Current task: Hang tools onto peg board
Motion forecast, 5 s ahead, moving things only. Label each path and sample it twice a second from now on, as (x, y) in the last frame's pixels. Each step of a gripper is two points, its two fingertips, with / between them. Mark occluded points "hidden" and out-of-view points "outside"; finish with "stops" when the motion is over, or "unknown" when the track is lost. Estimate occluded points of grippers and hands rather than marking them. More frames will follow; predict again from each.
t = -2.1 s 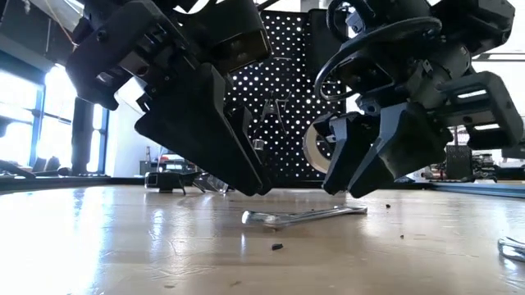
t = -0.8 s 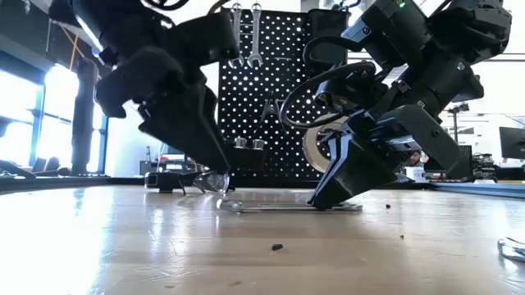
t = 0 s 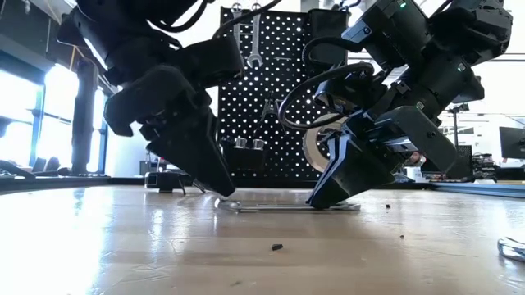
small silver wrench: (287, 206) (287, 206) (297, 199) (299, 197) (300, 197) (302, 197) (304, 198) (318, 170) (327, 103) (317, 71) (310, 76)
robot's left gripper: (232, 186)/(230, 191) (230, 194)/(228, 199) (226, 226)/(224, 235) (229, 225)/(227, 234) (232, 223)/(230, 232) (233, 223)/(231, 232) (236, 213)/(234, 221) (215, 128)/(214, 131) (188, 120)/(187, 124) (195, 134)/(194, 134) (216, 108)/(215, 104)
robot's right gripper: (316, 235)/(316, 235) (316, 235)/(316, 235) (321, 206)/(316, 202) (327, 168)/(315, 165) (325, 176)/(313, 173) (324, 232)/(314, 225) (322, 228)/(319, 226) (340, 185)/(338, 184) (341, 113)/(342, 112) (316, 85)/(318, 85) (300, 102)/(302, 102)

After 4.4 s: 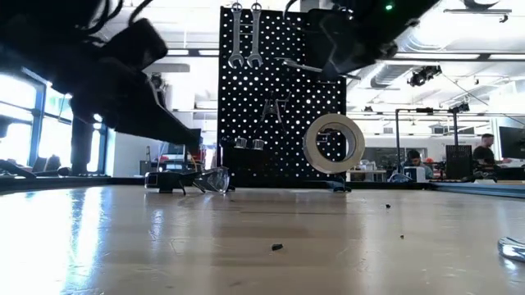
small silver wrench: (318, 70) (311, 75) (304, 80) (295, 87) (279, 96) (279, 102) (280, 110) (283, 115) (281, 112) stops
robot's left gripper: (196, 140)/(195, 142) (209, 107)/(209, 103) (210, 141)/(204, 135) (196, 141)/(183, 132) (173, 146)/(154, 135) (161, 157)/(140, 149) (161, 157)/(140, 149) (162, 158)/(140, 151) (162, 158)/(140, 152) (161, 161)/(139, 156) (159, 166)/(137, 161)
robot's right gripper: (321, 84)/(323, 84) (301, 95)/(303, 96) (295, 104)/(298, 104) (293, 88)/(295, 90) (272, 101)/(275, 103) (278, 103)/(280, 105) (275, 119)/(277, 121) (278, 121)/(280, 123) (277, 116)/(279, 118) stops

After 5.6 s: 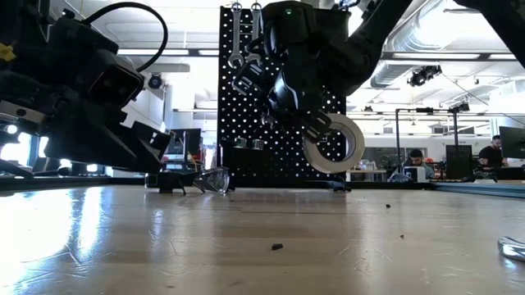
small silver wrench: (281, 112) (292, 123) (283, 127) (293, 127) stops
large silver wrench: (515, 249) (515, 249) (515, 249) (515, 249) (515, 249) (515, 249) (515, 249) (510, 247) (456, 237) (340, 220) (290, 211)
robot's left gripper: (156, 171)/(134, 167) (155, 173)/(133, 167) (145, 174)/(120, 168) (108, 176)/(73, 166) (132, 181)/(106, 171) (168, 167)/(151, 157) (196, 151)/(184, 142) (207, 160)/(195, 151) (228, 175)/(211, 165) (220, 215)/(207, 213) (243, 180)/(237, 180)
robot's right gripper: (271, 117)/(275, 120) (265, 112)/(277, 120) (258, 101)/(272, 110) (169, 35)/(191, 57) (390, 128)/(371, 143) outside/(483, 207) outside/(483, 217) outside (415, 290)/(411, 288) (339, 252)/(338, 252) (322, 243)/(321, 243)

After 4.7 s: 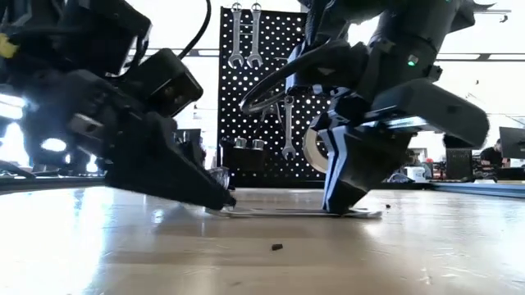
large silver wrench: (294, 213) (288, 210) (283, 206) (283, 206) (282, 206) (285, 201) (290, 194) (292, 196) (300, 163) (303, 135) (298, 118)
robot's left gripper: (230, 208)/(221, 207) (231, 197)/(227, 200) (222, 181)/(220, 182) (213, 190)/(213, 190) (214, 191)/(214, 191) (209, 217)/(209, 217) (209, 218)/(209, 218) (210, 217)/(210, 217) (212, 195)/(212, 195) (198, 105)/(197, 106) (171, 132)/(169, 133)
robot's right gripper: (328, 247)/(328, 247) (319, 241)/(319, 241) (317, 239)/(317, 239) (317, 241)/(316, 239) (312, 233)/(311, 227) (313, 187)/(310, 184) (300, 179)/(297, 177) (310, 222)/(309, 220) (321, 216)/(320, 215) (320, 127)/(321, 127) (312, 80)/(315, 80)

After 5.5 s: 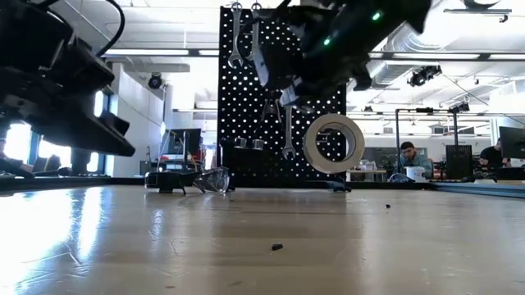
large silver wrench: (294, 100) (283, 80) (273, 50) (272, 33) (272, 29) (271, 32) (269, 36) (267, 41) (265, 44) (256, 41) (250, 40)
robot's left gripper: (133, 151)/(127, 150) (114, 153)/(106, 152) (110, 153)/(102, 152) (112, 154)/(104, 152) (115, 153)/(107, 152) (116, 153)/(109, 152) (116, 154)/(108, 153) (117, 154)/(110, 153) (117, 154)/(110, 153) (117, 154)/(110, 153) (112, 164)/(105, 164)
robot's right gripper: (284, 106)/(286, 106) (275, 94)/(278, 94) (268, 56)/(271, 56) (268, 34)/(271, 34) (268, 34)/(270, 34) (270, 38)/(272, 38) (270, 44)/(272, 44) (269, 48)/(272, 48) (266, 54)/(271, 53) (266, 54)/(278, 51) (267, 44)/(283, 40)

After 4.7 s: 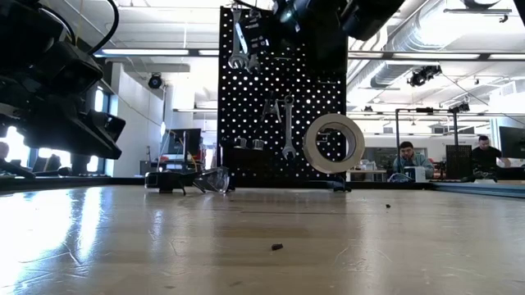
tape measure with strap: (164, 181) (164, 181) (164, 181) (165, 181) (166, 181) (168, 181) (166, 182) (120, 184) (49, 186) (21, 189) (18, 189)
clear safety glasses: (205, 180) (205, 180) (205, 180) (206, 180) (208, 180) (210, 180) (216, 180) stops
robot's left gripper: (116, 155)/(109, 154) (110, 168)/(103, 167) (122, 166)/(117, 166) (159, 152)/(154, 156) (170, 165)/(165, 174) (165, 183)/(159, 185) (158, 187)/(149, 180) (107, 190)/(71, 169) (38, 190)/outside (73, 152)/(16, 112) (112, 178)/(85, 156)
robot's right gripper: (266, 52)/(281, 48) (268, 38)/(284, 34) (267, 53)/(285, 52) (269, 101)/(287, 102) stops

